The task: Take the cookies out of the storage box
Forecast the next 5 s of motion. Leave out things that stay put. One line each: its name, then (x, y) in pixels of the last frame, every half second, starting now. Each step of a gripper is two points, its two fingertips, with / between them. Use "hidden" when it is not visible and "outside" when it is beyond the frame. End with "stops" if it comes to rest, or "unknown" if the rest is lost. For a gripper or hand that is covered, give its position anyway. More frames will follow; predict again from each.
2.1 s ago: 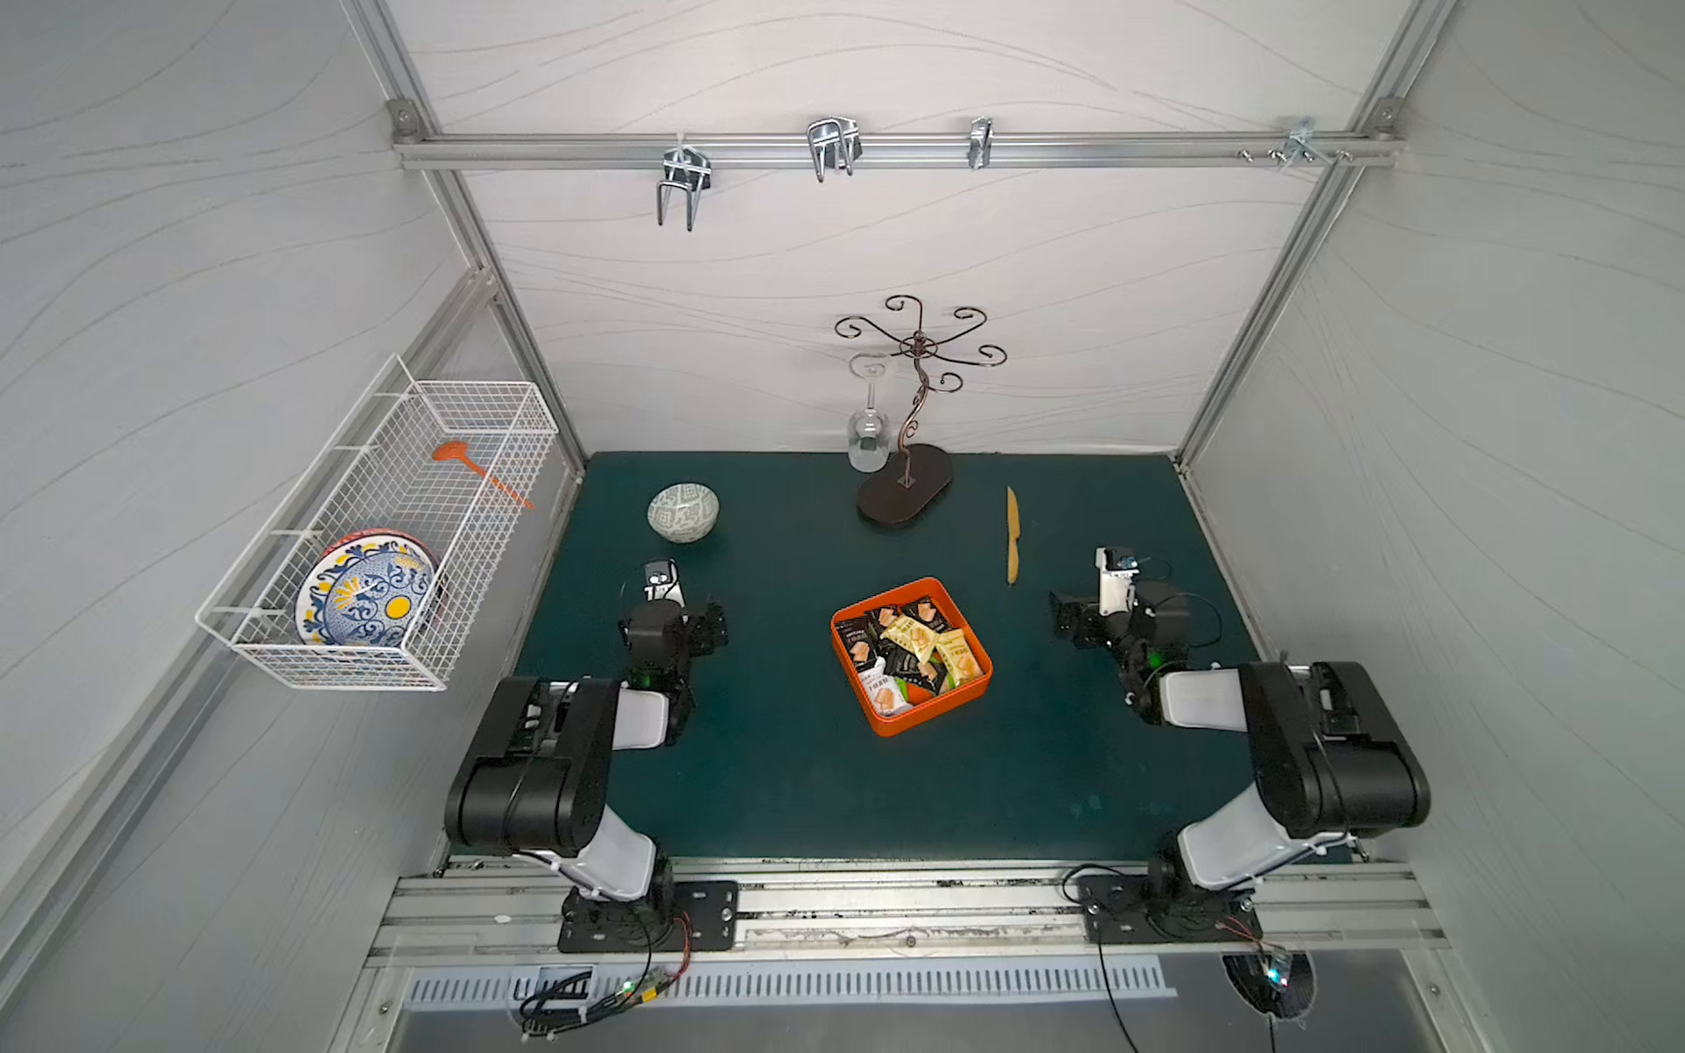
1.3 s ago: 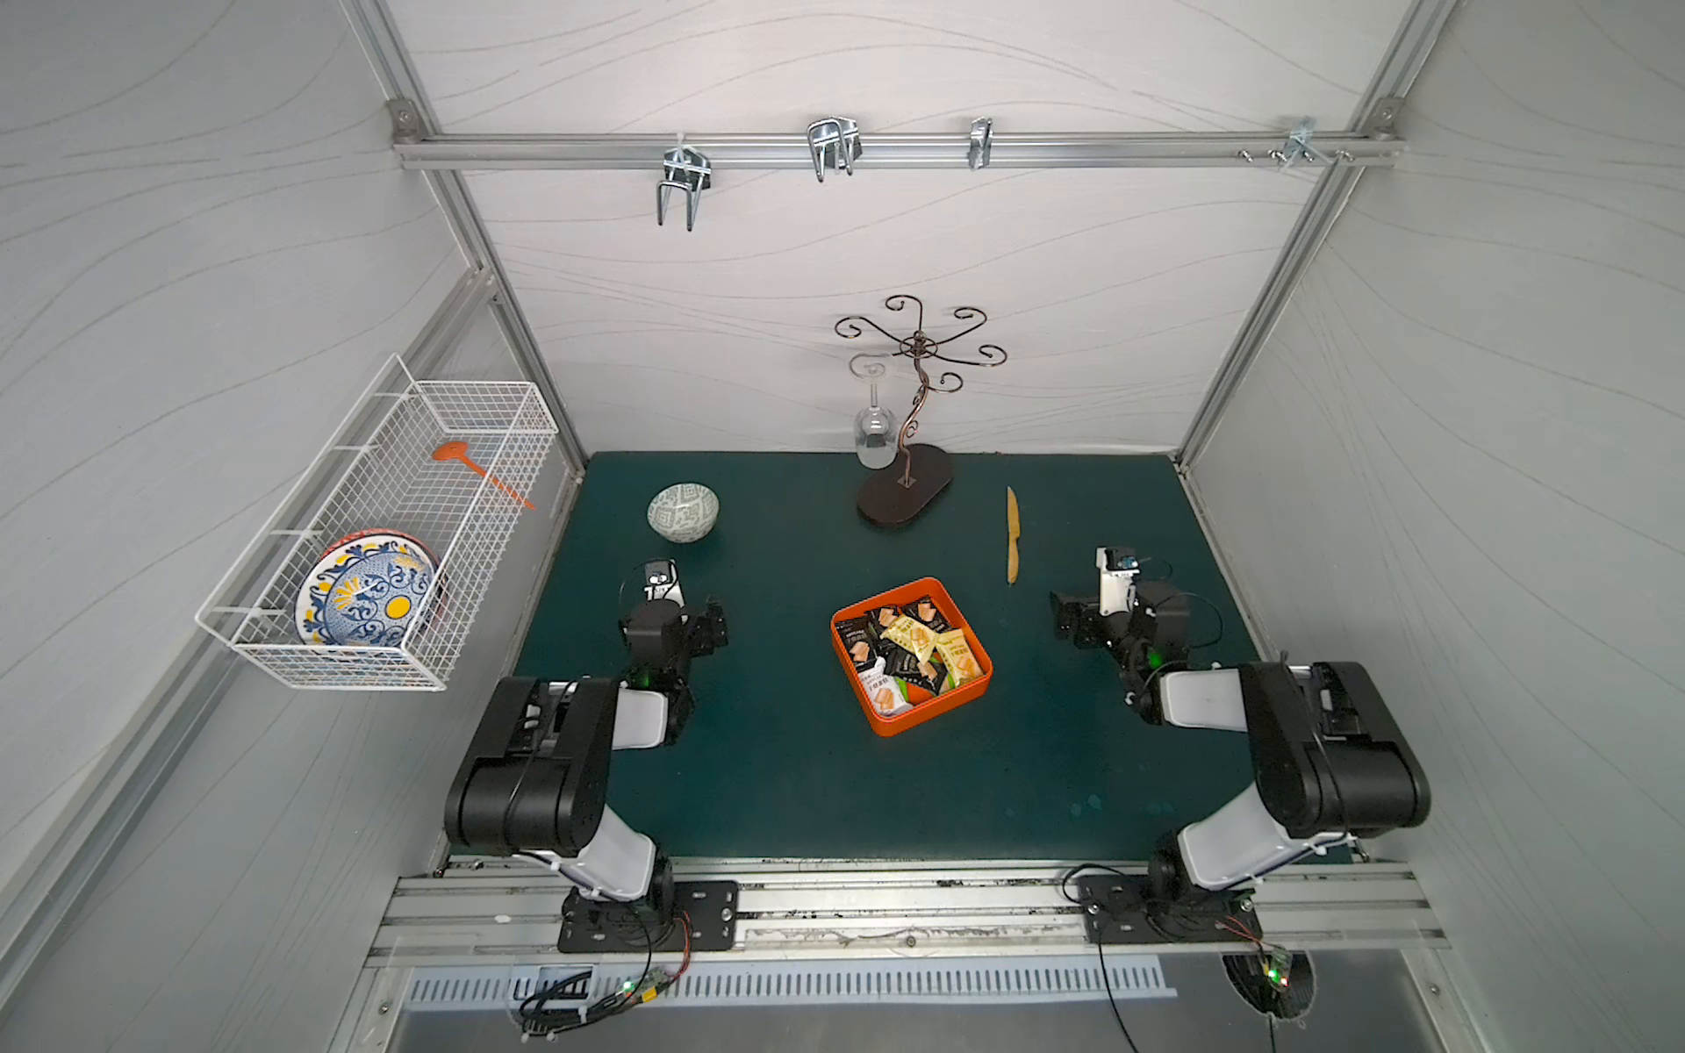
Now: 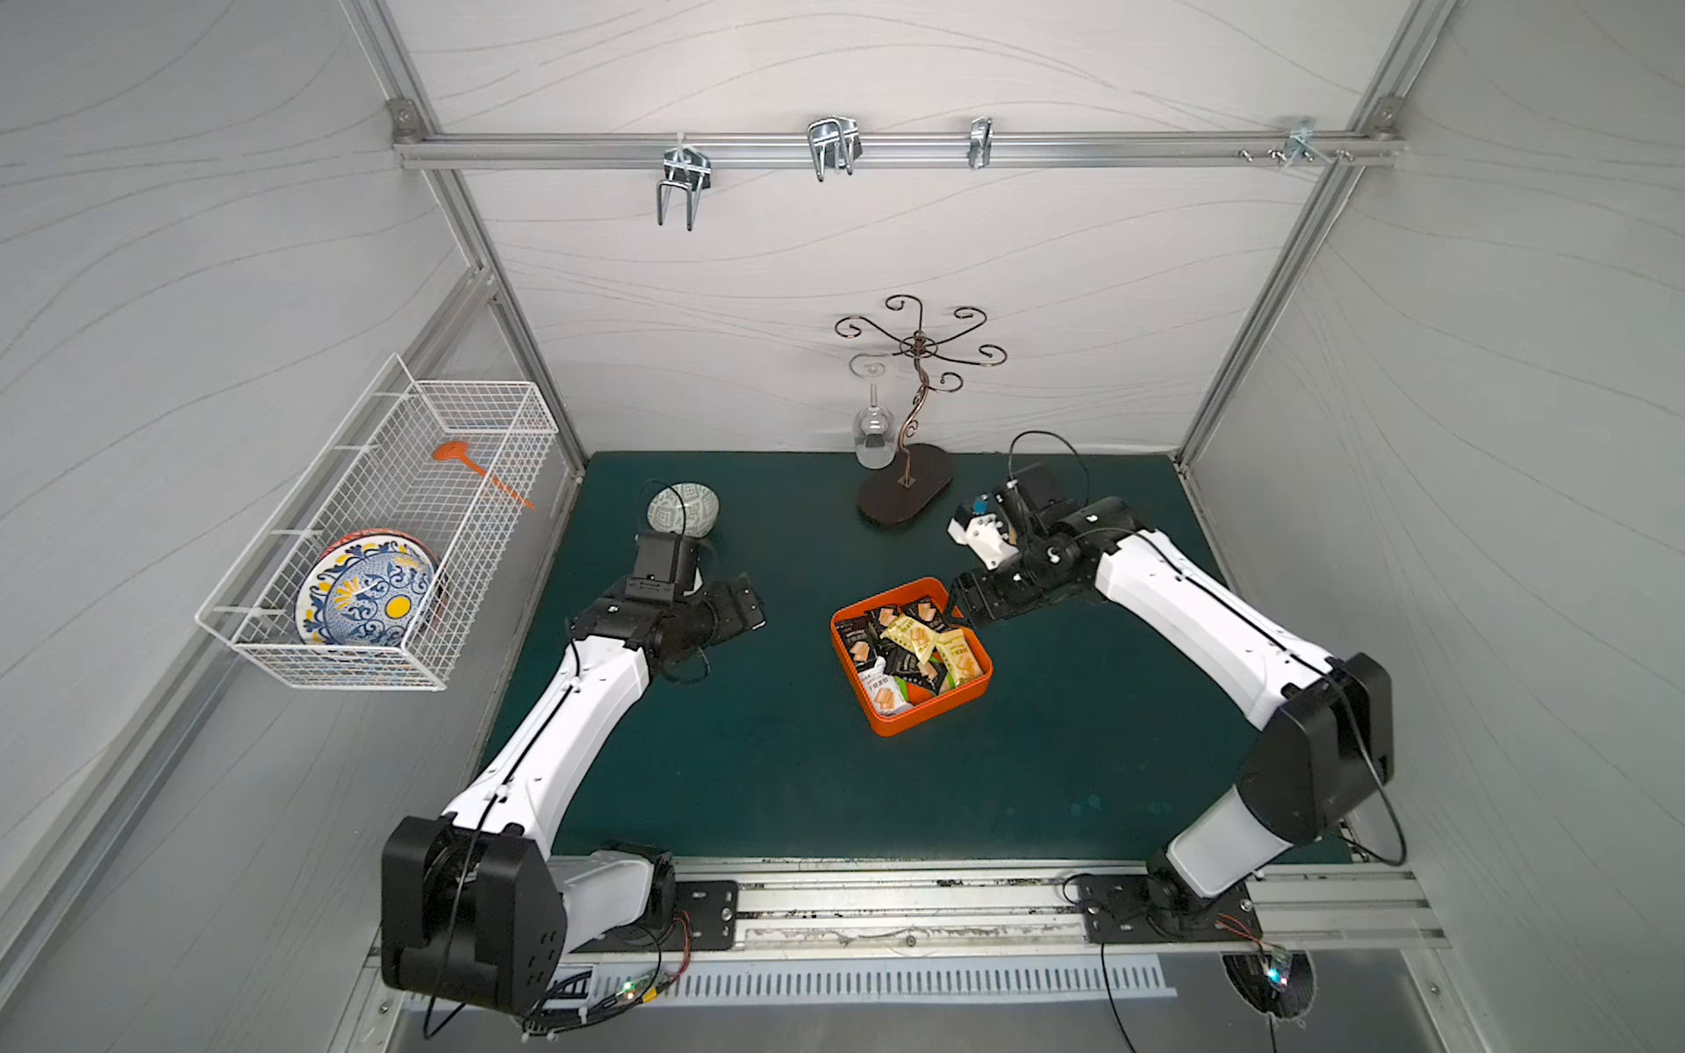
yellow cookie packet: (911, 637) (911, 637) (911, 637) (911, 637) (917, 634) (924, 629) (995, 600) (1076, 599) (1068, 609) stops
left gripper: (748, 584)/(763, 624) (763, 613)/(779, 650) (762, 617)/(778, 655) (758, 619)/(774, 658) (760, 618)/(776, 657) (763, 616)/(779, 656) (777, 601)/(793, 638) (795, 590)/(811, 629) stops
right gripper: (951, 595)/(966, 624) (906, 619)/(927, 642) (889, 631)/(911, 652) (887, 644)/(906, 660) (899, 640)/(912, 651) (910, 630)/(921, 638) (979, 592)/(990, 597) (1063, 588)/(1073, 594) (1058, 598)/(1069, 603) stops

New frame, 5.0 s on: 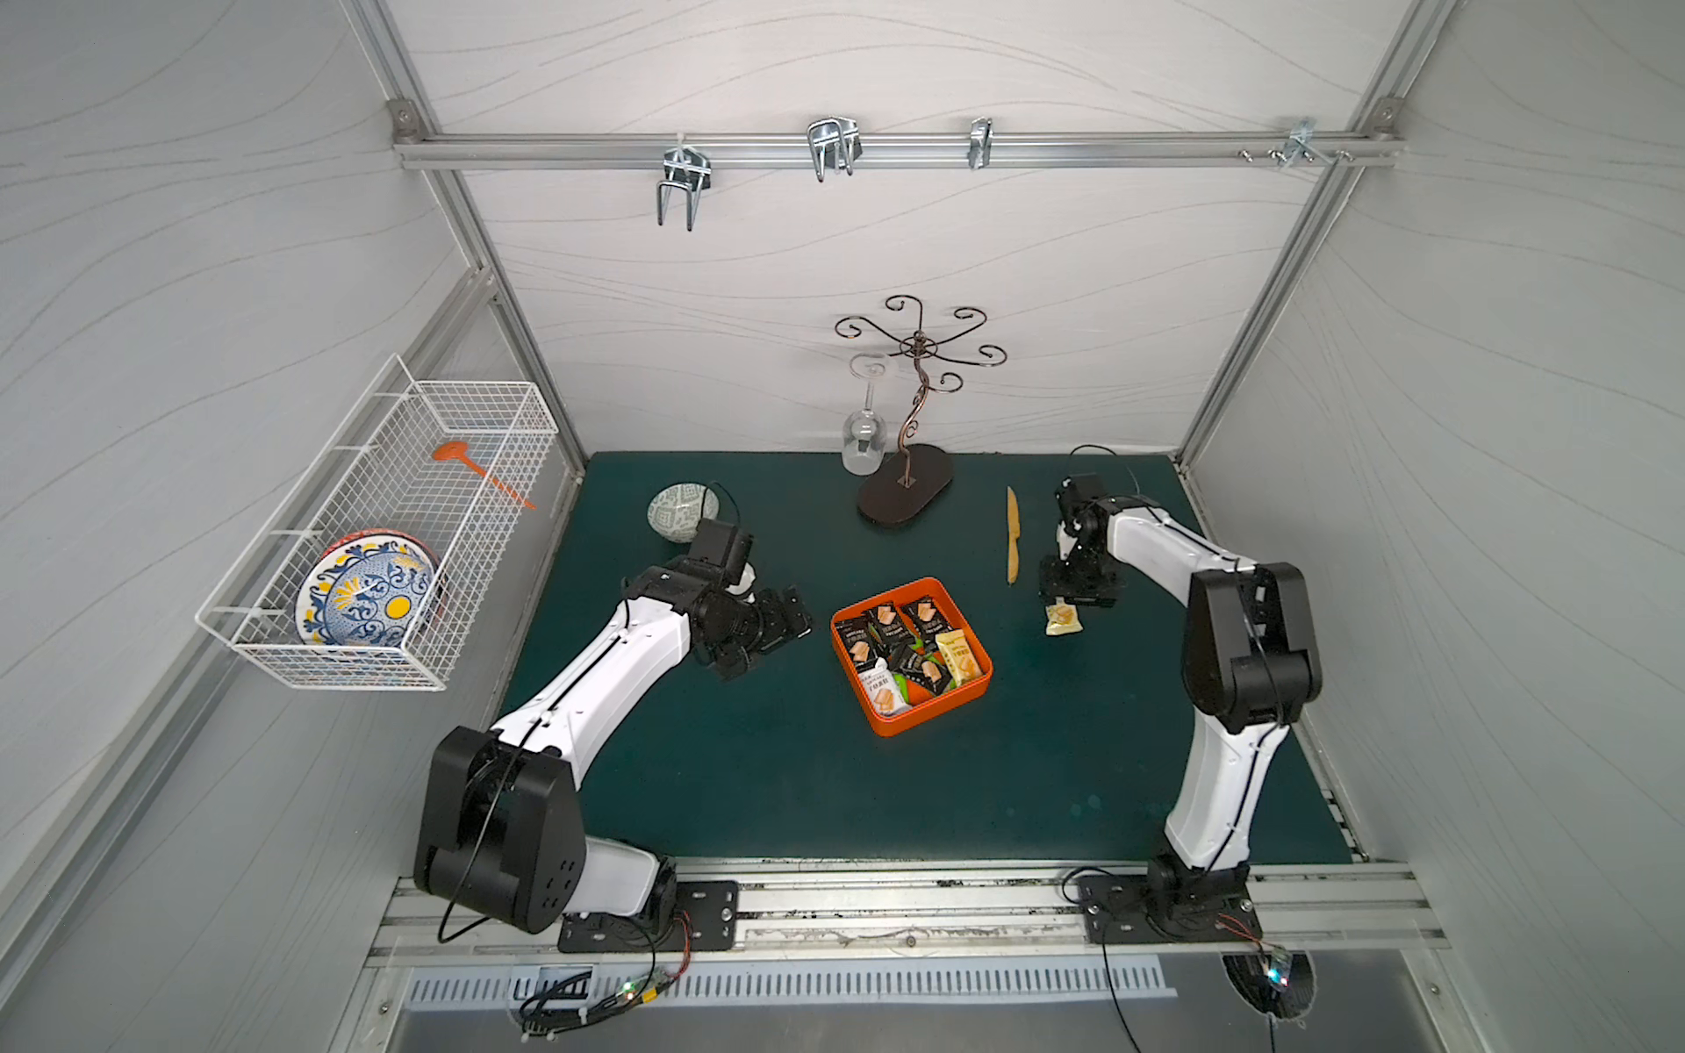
black cookie packet: (927, 669) (927, 669) (927, 669) (927, 669) (927, 669) (927, 669) (932, 657) (942, 635) (986, 596) (1015, 596) (1031, 611)
black cookie packet: (898, 655) (898, 655) (898, 655) (898, 655) (899, 655) (902, 653) (909, 644) (921, 628) stops
left gripper: (792, 592)/(808, 632) (792, 607)/(808, 644) (775, 619)/(791, 656) (762, 624)/(778, 661) (761, 627)/(777, 663) (761, 627)/(777, 663) (763, 622)/(779, 659) (768, 613)/(783, 650) (775, 593)/(788, 628) (778, 583)/(791, 618) (779, 578)/(793, 613)
right gripper: (1045, 595)/(1074, 603) (972, 624)/(997, 642) (916, 653)/(943, 675) (903, 662)/(929, 680) (905, 664)/(925, 677) (909, 665)/(923, 673) (919, 650)/(929, 656) (933, 621)/(944, 629) (978, 584)/(988, 590) (1006, 585)/(1016, 590) (1020, 598)/(1033, 603)

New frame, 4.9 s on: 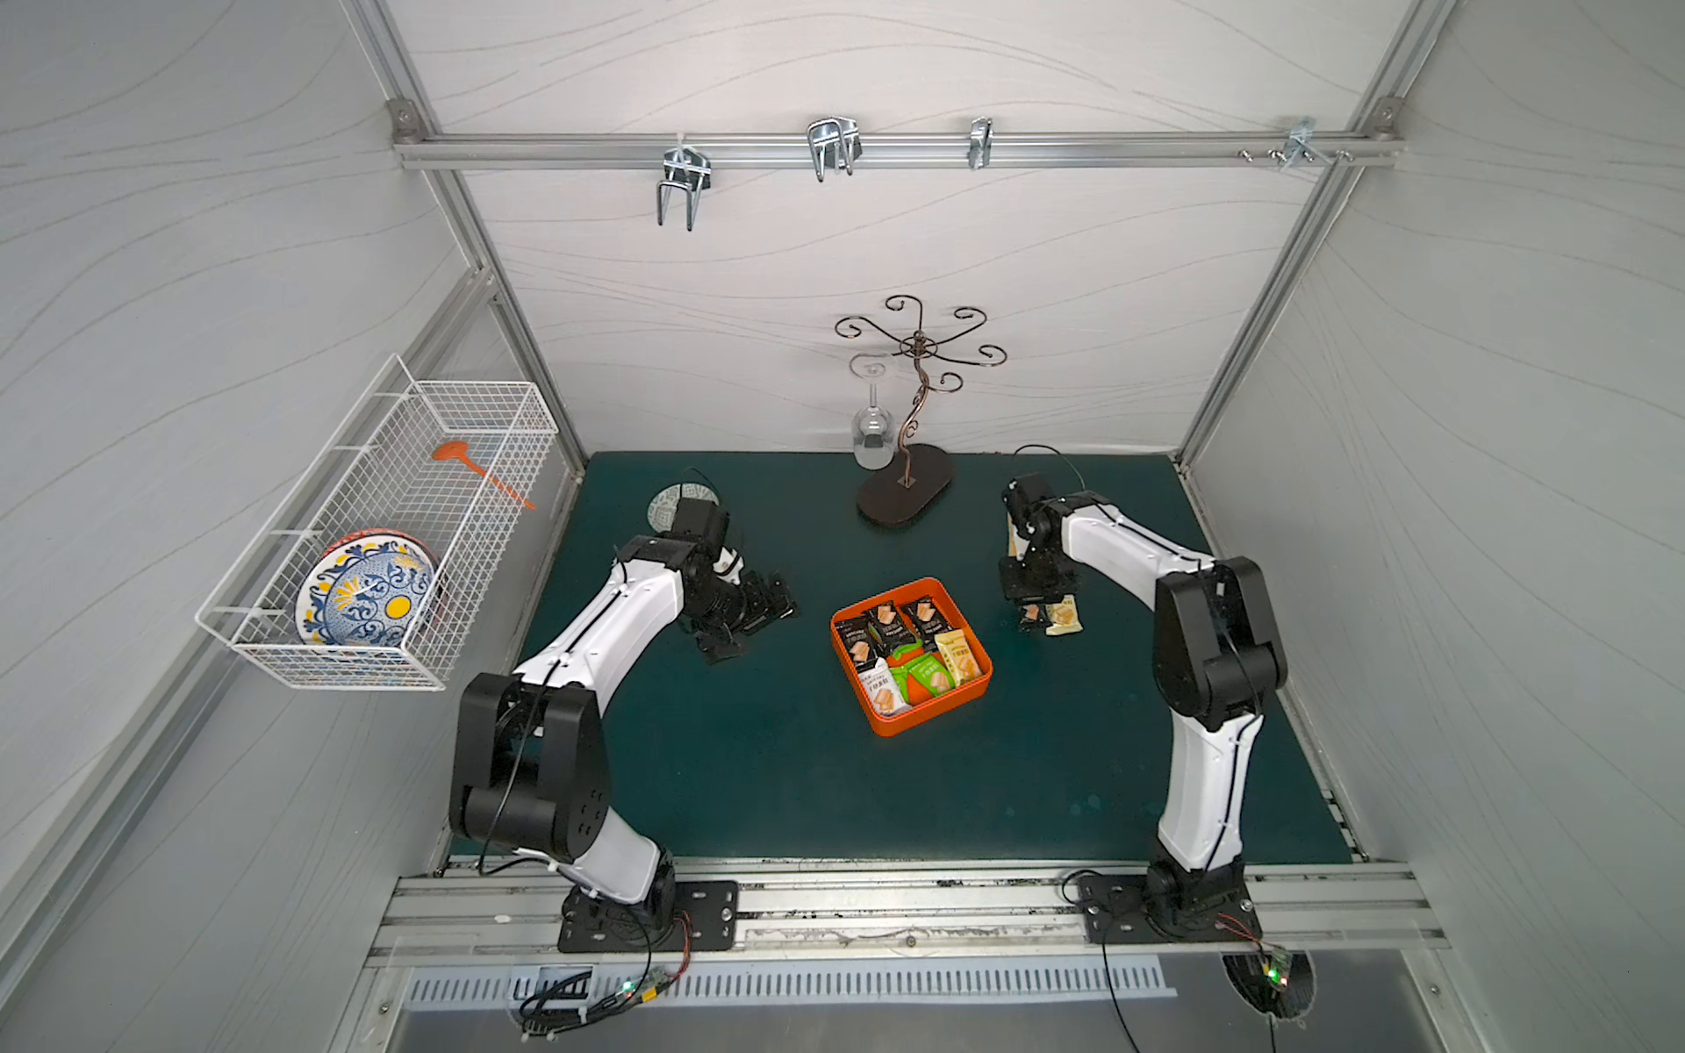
right gripper: (1021, 598)/(1032, 603) (1008, 598)/(1037, 603) (1001, 579)/(1029, 590) (943, 603)/(969, 621) (925, 645)/(951, 659) (914, 659)/(942, 666) (910, 657)/(935, 663) (927, 644)/(955, 652) (927, 654)/(954, 660) (914, 657)/(940, 662) (910, 652)/(938, 657)

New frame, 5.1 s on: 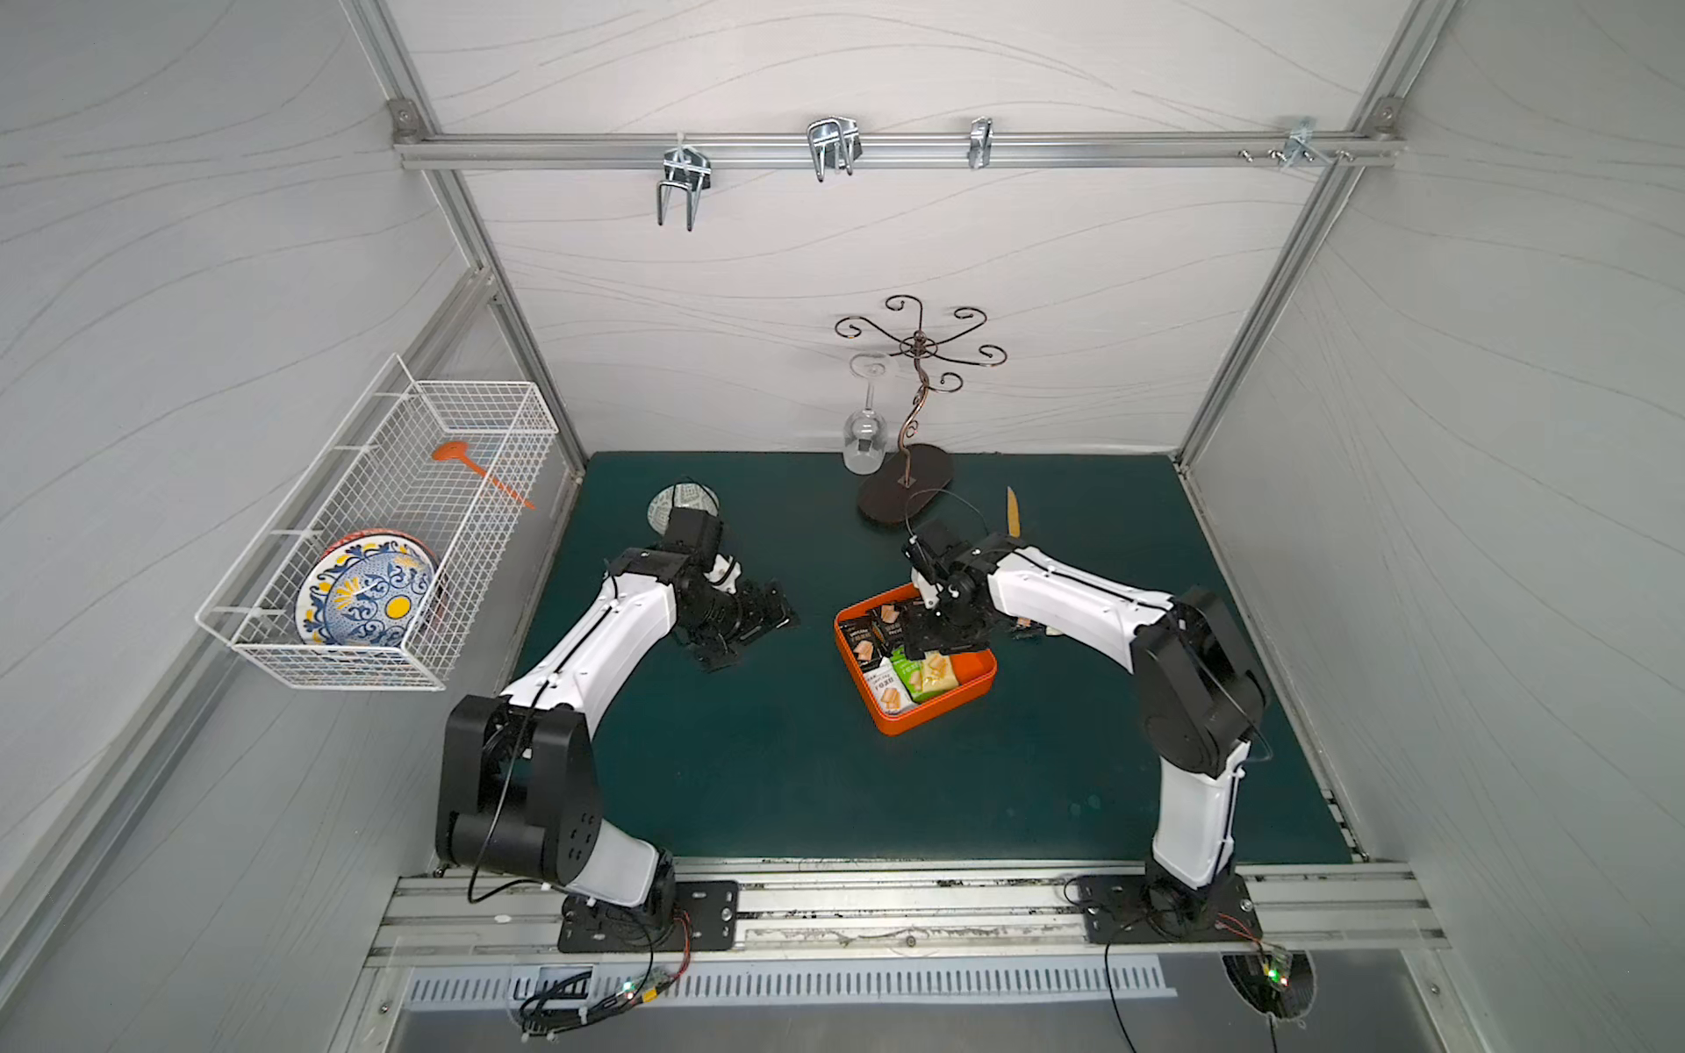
yellow cookie packet: (935, 669) (935, 669) (936, 669) (940, 662) (951, 621) (994, 590) (999, 590) (984, 601) stops
left gripper: (777, 584)/(792, 619) (777, 585)/(792, 619) (776, 588)/(792, 622) (774, 589)/(790, 623) (774, 587)/(790, 621) (774, 587)/(790, 621) (771, 587)/(787, 621) (769, 581)/(785, 618) (773, 576)/(788, 612) (791, 568)/(805, 601) (807, 563)/(823, 595)
right gripper: (911, 650)/(940, 655) (923, 650)/(951, 653) (921, 659)/(944, 663) (930, 651)/(941, 652) (943, 607)/(954, 610) (987, 577)/(997, 580) (989, 580)/(999, 583) (970, 587)/(987, 591) (962, 578)/(988, 585) (948, 577)/(973, 590) (920, 599)/(944, 615)

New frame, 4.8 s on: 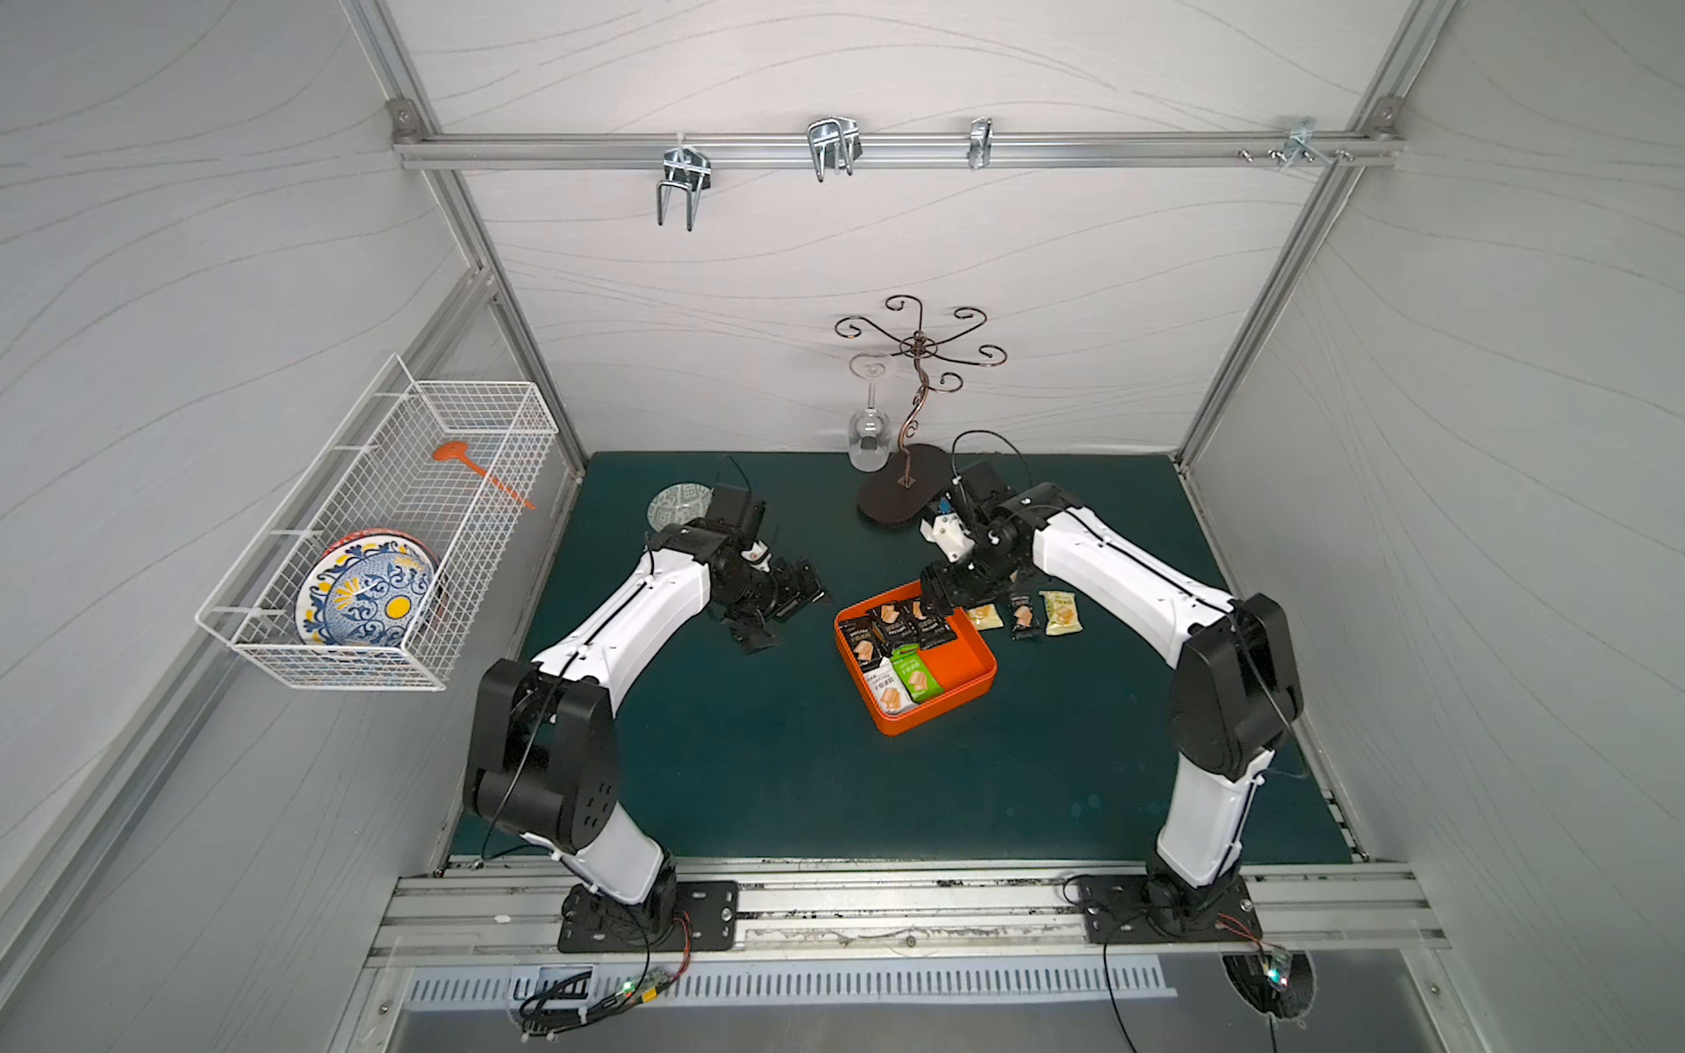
black cookie packet: (927, 621) (927, 621) (927, 621) (927, 621) (927, 621) (927, 621) (929, 613) (973, 634) (1017, 655) (1035, 674) (1035, 676)
left gripper: (808, 563)/(824, 595) (805, 567)/(820, 599) (803, 583)/(816, 614) (800, 590)/(816, 620) (798, 592)/(814, 624) (795, 595)/(811, 629) (795, 598)/(811, 632) (798, 593)/(814, 626) stops
right gripper: (924, 598)/(948, 613) (914, 603)/(938, 618) (906, 614)/(931, 627) (907, 619)/(926, 629) (914, 621)/(924, 627) (914, 619)/(924, 624) (922, 608)/(932, 613) (965, 626)/(976, 631) (1009, 643)/(1020, 648) (1027, 661)/(1037, 666) (1023, 663)/(1043, 668)

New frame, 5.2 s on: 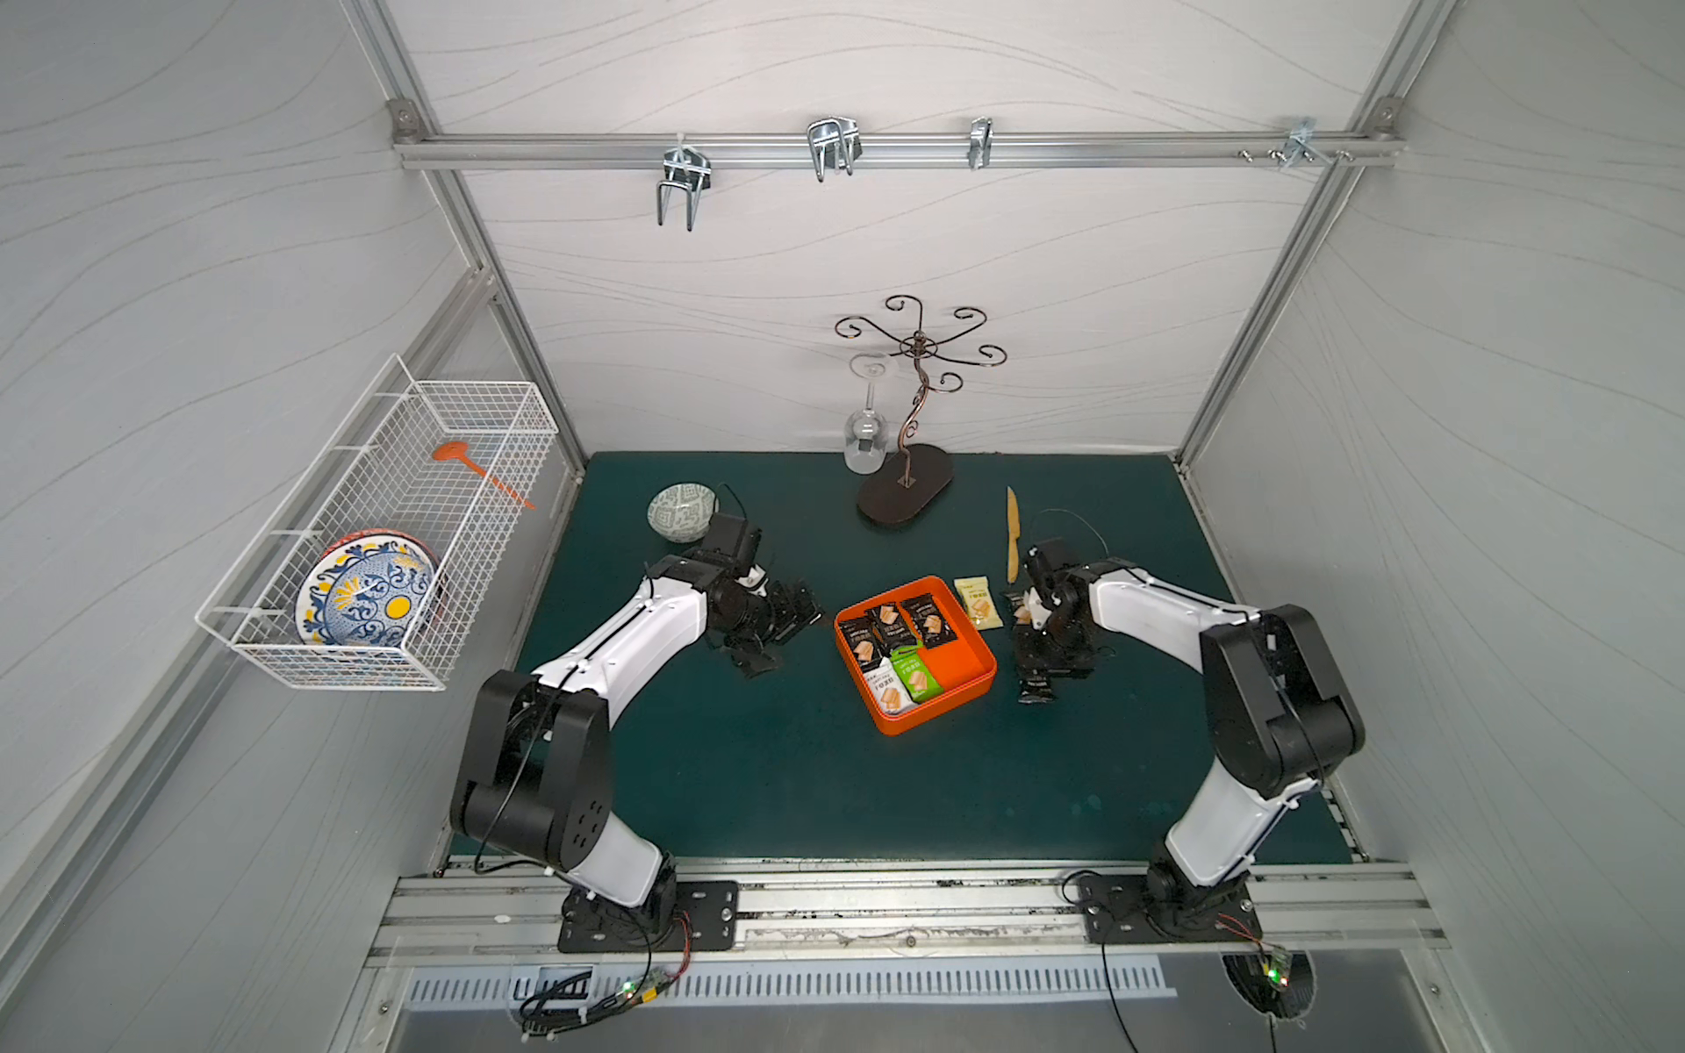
left gripper: (803, 587)/(819, 619) (803, 587)/(819, 619) (806, 579)/(821, 611) (787, 587)/(803, 621) (779, 598)/(795, 630) stops
right gripper: (1021, 663)/(1045, 669) (1016, 640)/(1045, 648) (958, 616)/(985, 632) (914, 619)/(940, 634) (907, 612)/(934, 624) (907, 613)/(930, 621) (910, 616)/(926, 620) (914, 615)/(924, 618) (917, 611)/(928, 614) (927, 607)/(937, 609) (940, 605)/(951, 608)

